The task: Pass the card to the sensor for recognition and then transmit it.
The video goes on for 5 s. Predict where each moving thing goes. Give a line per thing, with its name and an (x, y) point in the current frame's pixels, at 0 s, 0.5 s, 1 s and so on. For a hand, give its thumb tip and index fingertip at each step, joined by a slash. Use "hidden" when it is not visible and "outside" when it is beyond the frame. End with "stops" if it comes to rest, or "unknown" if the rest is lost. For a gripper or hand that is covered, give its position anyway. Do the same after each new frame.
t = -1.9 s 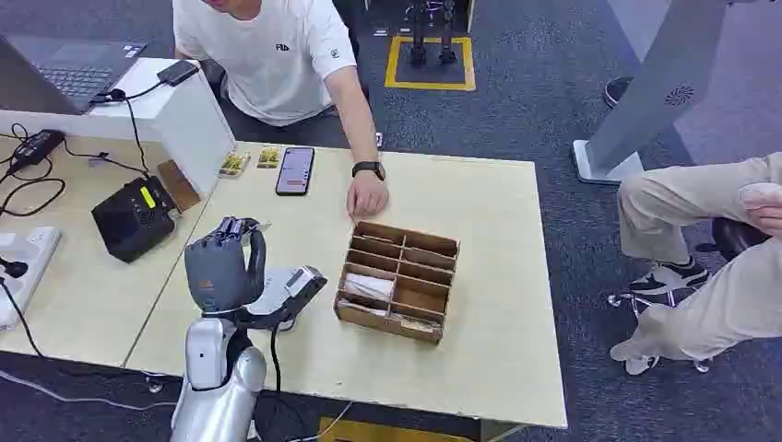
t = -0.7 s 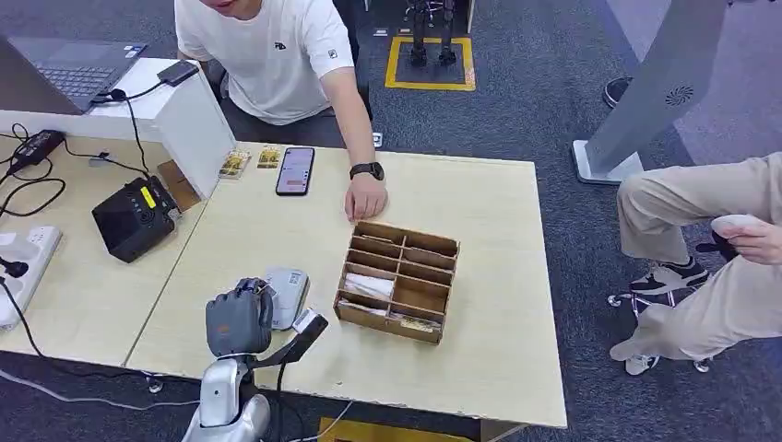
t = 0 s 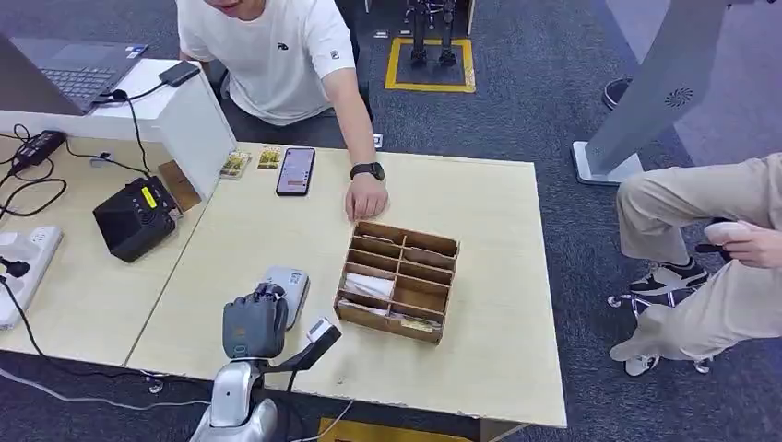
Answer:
yellow printed card: hidden hidden (276, 286) (276, 243) (280, 189) (282, 170) (259, 142) (244, 155) (234, 163) stops
white handheld controller: (729, 233) (728, 231) (754, 154) (748, 102) (721, 84) (725, 87) (773, 88) hidden hidden hidden hidden
robot hand: (281, 300)/(277, 291) (292, 302)/(287, 291) (288, 286)/(282, 277) (283, 241)/(277, 230) (285, 190)/(274, 177) (291, 179)/(276, 156) (299, 191)/(260, 143) (312, 230)/(254, 167) (331, 277)/(276, 204) (362, 337)/(341, 259) (387, 378)/(396, 300)
human hand on the left: (348, 211)/(353, 220) (349, 212)/(354, 221) (349, 212)/(354, 221) (315, 195)/(329, 210) (279, 173)/(302, 190) (289, 161)/(294, 167) (263, 133)/(263, 140) (245, 144)/(253, 155) (251, 156)/(262, 169) (291, 169)/(299, 179) (323, 179)/(328, 187)
human hand on the right: (716, 237)/(723, 247) (714, 234)/(721, 244) (738, 159)/(741, 171) (728, 106)/(731, 120) (697, 86)/(706, 100) (699, 90)/(713, 106) (754, 89)/(761, 107) outside outside outside outside

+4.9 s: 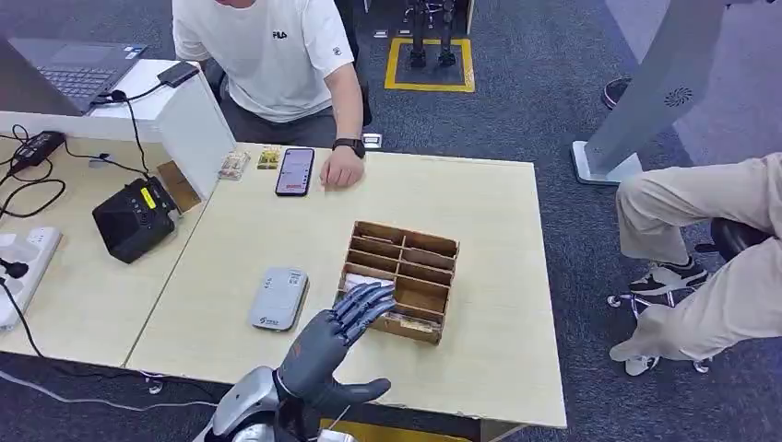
yellow printed card: hidden hidden hidden hidden hidden (363, 308) (363, 308) (363, 308) (364, 306) (358, 294) (320, 245)
white handheld controller: hidden hidden hidden (777, 153) (768, 159) (758, 165) (757, 166) (758, 167) (769, 147) (777, 122) (762, 94)
robot hand: (387, 385)/(393, 303) (384, 353)/(407, 288) (381, 336)/(402, 275) (376, 333)/(402, 277) (366, 326)/(382, 267) (356, 319)/(362, 256) (354, 314)/(359, 272) (352, 309)/(356, 292) (352, 306)/(356, 293) (346, 295)/(348, 283) (302, 249)/(299, 238)
human hand on the left: (323, 179)/(329, 187) (324, 178)/(328, 186) (312, 151)/(315, 175) (299, 145)/(305, 172) (301, 149)/(305, 174) (303, 153)/(304, 177) (301, 152)/(304, 178) (296, 152)/(299, 176) (297, 169)/(298, 189) (299, 183)/(300, 202) (295, 178)/(298, 200)
human hand on the right: outside outside outside (765, 159)/(776, 168) (754, 164)/(762, 175) (743, 169)/(748, 181) (740, 170)/(746, 181) (741, 170)/(746, 181) (757, 150)/(761, 165) (767, 123)/(771, 142) (744, 96)/(746, 113)

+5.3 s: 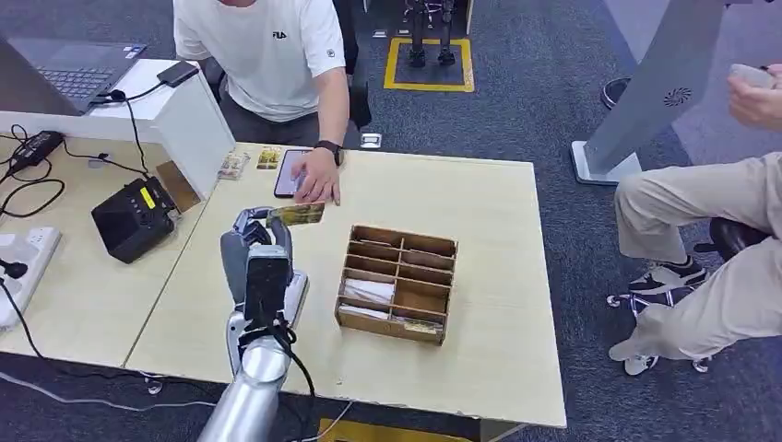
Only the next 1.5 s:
yellow printed card: (297, 215) (300, 208) (303, 202) (304, 198)
white handheld controller: (753, 78) (731, 86) (709, 94) (695, 99)
robot hand: (276, 221)/(270, 211) (282, 214)/(279, 203) (288, 208)/(288, 194) (292, 204)/(293, 189)
human hand on the left: (293, 175)/(297, 199) (305, 179)/(306, 197) (317, 183)/(316, 195) (324, 186)/(321, 194)
human hand on the right: (729, 79)/(731, 95) (706, 90)/(721, 93) (682, 101)/(712, 91) (668, 107)/(706, 90)

